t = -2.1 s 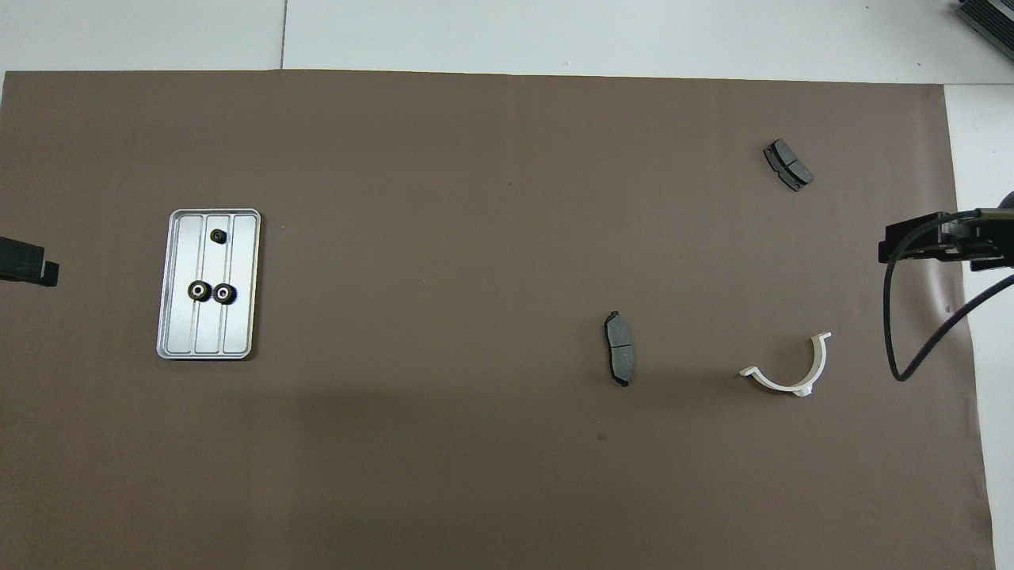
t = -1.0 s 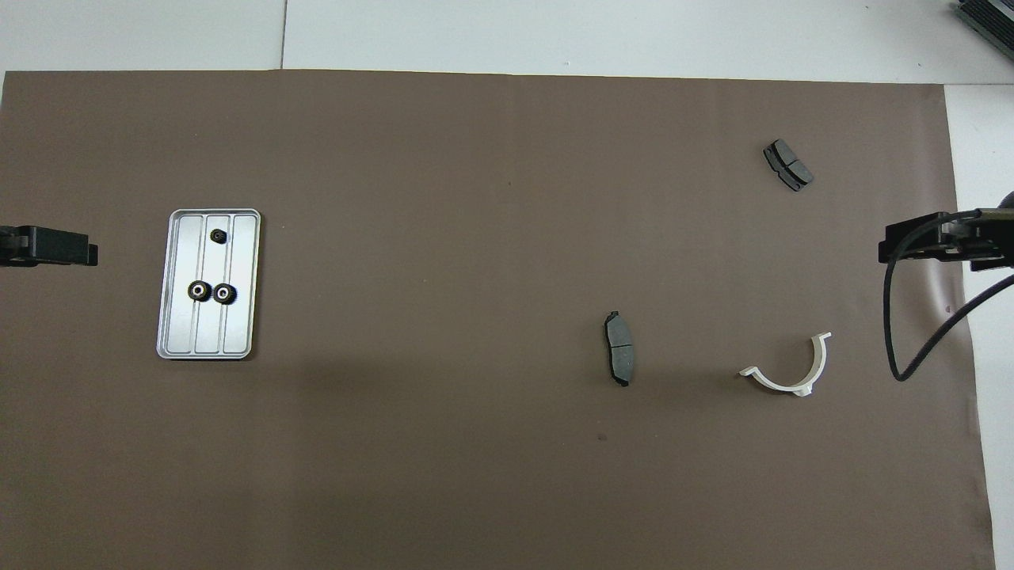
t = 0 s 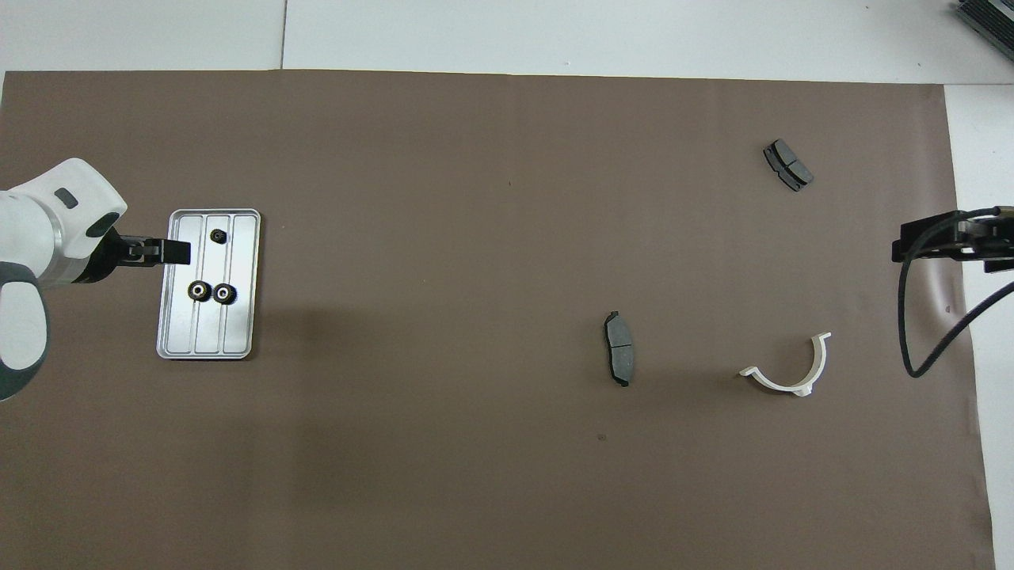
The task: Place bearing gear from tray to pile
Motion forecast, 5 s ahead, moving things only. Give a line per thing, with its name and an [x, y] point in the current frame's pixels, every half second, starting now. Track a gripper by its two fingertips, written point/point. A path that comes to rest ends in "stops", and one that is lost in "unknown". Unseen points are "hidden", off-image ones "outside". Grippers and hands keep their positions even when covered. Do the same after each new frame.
robot's left gripper: [182, 252]/[119, 252] [208, 265]/[165, 264] [225, 274]/[184, 273] [235, 278]/[196, 279] [241, 284]/[203, 286] stops

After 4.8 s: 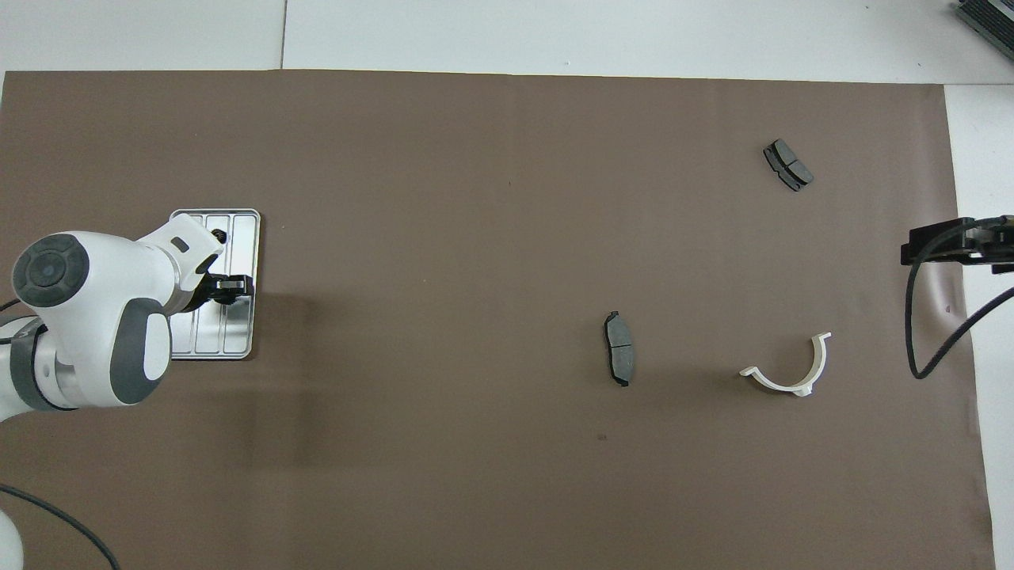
black bearing gear: [225, 293] [225, 293] [225, 293] [225, 293] [225, 293] [227, 288] [264, 252] hidden hidden hidden hidden
robot's left gripper: [243, 285]/[208, 287] [242, 284]/[207, 285] [242, 283]/[207, 284] [243, 284]/[208, 286] [243, 288]/[209, 290] [234, 284]/[213, 285] [262, 238]/[239, 236] [405, 246]/[383, 240] [493, 251]/[474, 244] [501, 248]/[482, 241] [510, 231]/[458, 215]

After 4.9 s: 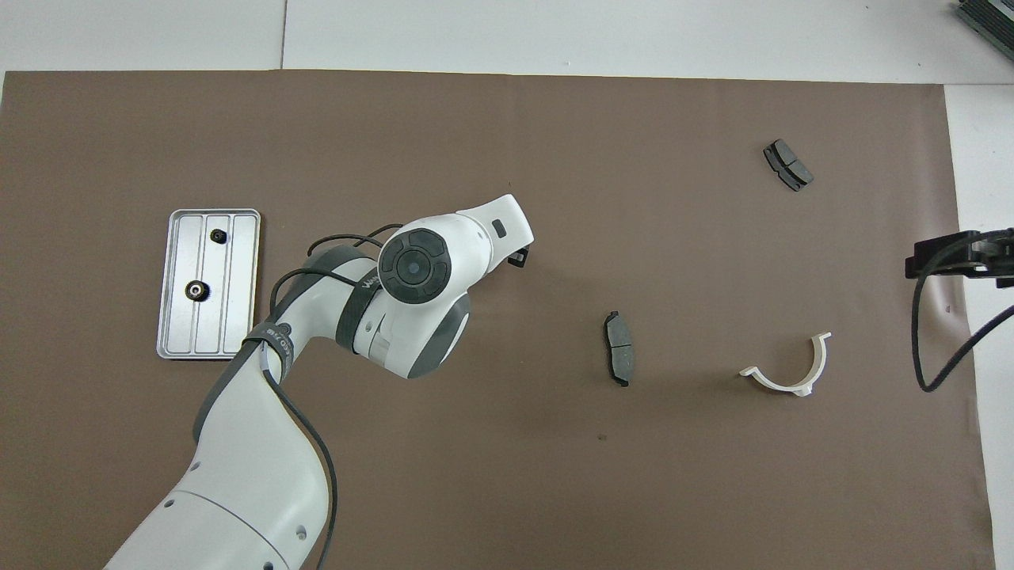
black bearing gear: [197, 291] hidden hidden [197, 291] [197, 291] [197, 291] [197, 291] [197, 291] [197, 291] [197, 291] [199, 261]
robot's left gripper: [513, 236]/[469, 222] [438, 212]/[381, 197] [294, 222]/[231, 214] [214, 243]/[152, 247] [208, 268]/[157, 271] [211, 284]/[163, 287] [211, 278]/[163, 280] [202, 279]/[161, 281] [207, 282]/[162, 284] [208, 287]/[173, 288] [207, 271]/[186, 271]
robot's right gripper: [1000, 276]/[914, 267] [926, 255]/[843, 249] [708, 214]/[637, 208] [566, 226]/[506, 223] [517, 235]/[462, 236] [517, 242]/[474, 245] [513, 247]/[478, 250] [499, 252]/[480, 254] [503, 250]/[484, 252] [646, 182]/[624, 182] [772, 217]/[751, 218]

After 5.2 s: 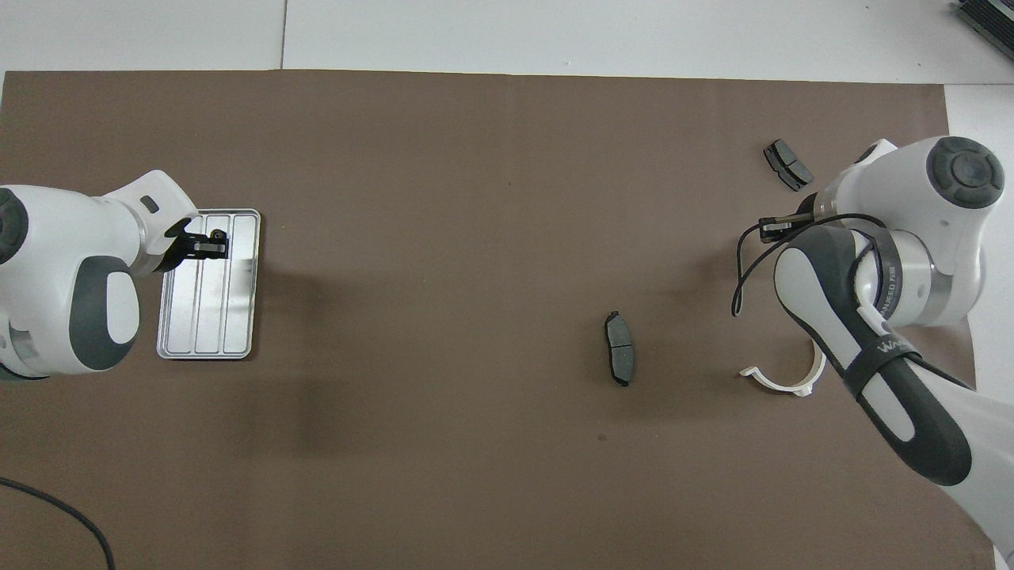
black bearing gear: [200, 250] hidden hidden hidden hidden [485, 220] [485, 220] hidden hidden hidden hidden
robot's left gripper: [221, 247]/[199, 246] [325, 220]/[303, 214] [443, 211]/[422, 204] [499, 215]/[479, 208] [505, 217]/[471, 205] [479, 205]/[425, 189] [374, 196]/[313, 188] [259, 209]/[197, 213] [245, 218]/[185, 223] [236, 215]/[179, 221] [233, 221]/[192, 224]
robot's right gripper: [787, 232]/[767, 233] [790, 251]/[766, 252] [802, 214]/[744, 218] [735, 202]/[674, 202] [700, 205]/[641, 205] [663, 198]/[605, 196] [557, 203]/[502, 205] [514, 213]/[461, 222] [510, 219]/[463, 230] [494, 216]/[475, 221] [521, 194]/[501, 197]

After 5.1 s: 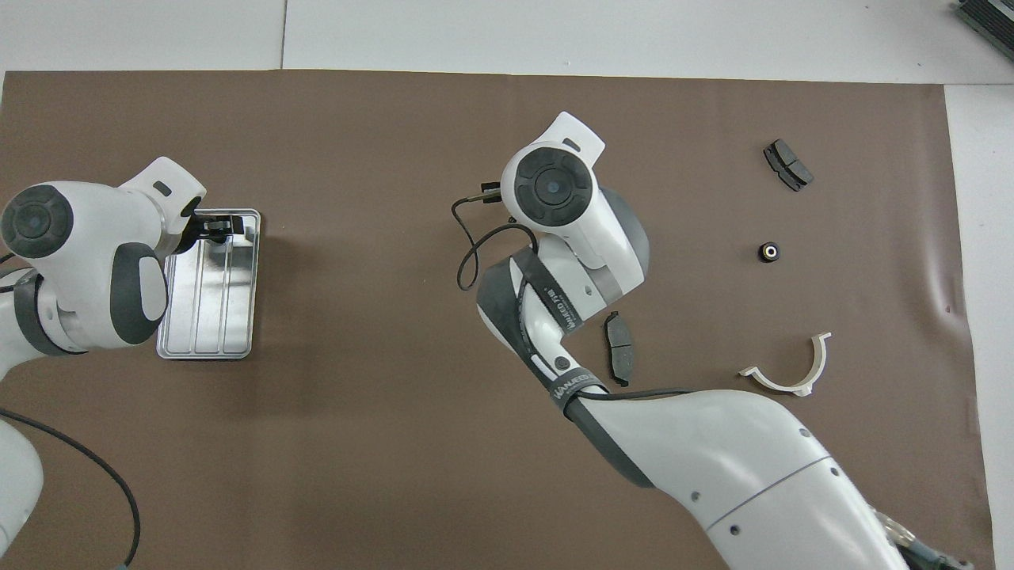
small black bearing gear: [219, 236] [215, 236] hidden hidden hidden hidden hidden [477, 247] hidden hidden hidden
robot's left gripper: [234, 225]/[195, 228] [229, 230]/[202, 232] [222, 225]/[208, 226] [287, 198]/[272, 198] [407, 214]/[393, 211] [478, 243]/[463, 239] [475, 235]/[421, 221] [337, 229]/[272, 217] [180, 256]/[101, 254] [87, 276]/outside [118, 292]/[30, 290]
robot's right gripper: [553, 181]/[532, 183] [703, 250]/[681, 253] [732, 292]/[712, 295] [751, 291]/[698, 296] [774, 234]/[713, 239] [777, 177]/[710, 180] [680, 179]/[619, 181] [544, 213]/[488, 213] [509, 226]/[457, 233] [494, 229]/[466, 233] [486, 239]/[459, 243]

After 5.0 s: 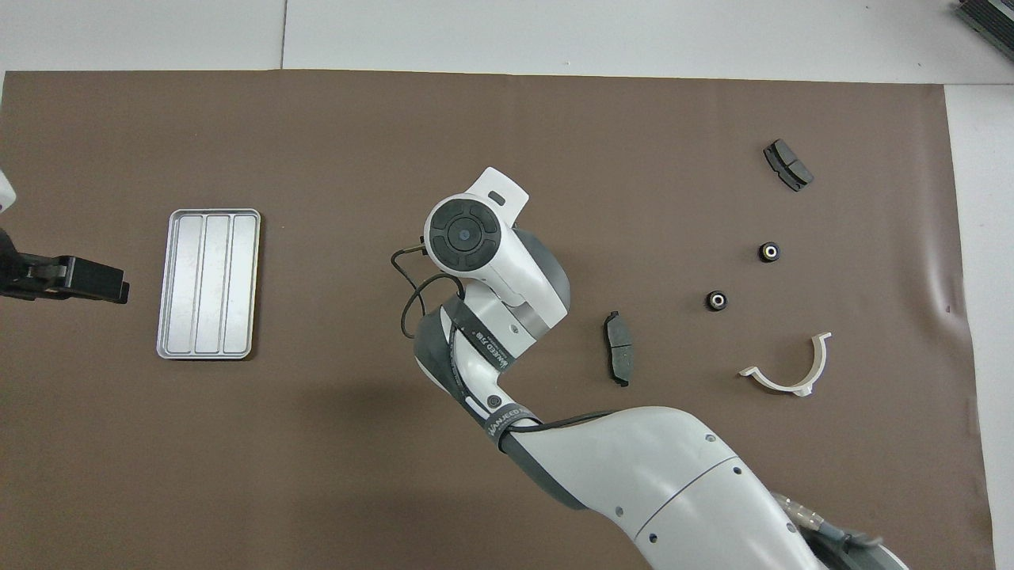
robot's left gripper: [118, 292]/[30, 290] [105, 271]/[13, 269] [111, 275]/[20, 272] [113, 258]/[23, 254] [114, 257]/[24, 254] [111, 257]/[21, 254] stops
robot's right gripper: [486, 238]/[459, 243] [490, 246]/[463, 250] [481, 248]/[468, 251] [488, 241]/[474, 243] [625, 166]/[610, 166] [726, 195]/[712, 197] [731, 217]/[704, 219] [778, 196]/[719, 198] [895, 209]/[819, 206] [1001, 243]/[914, 232] [982, 246]/[895, 237]

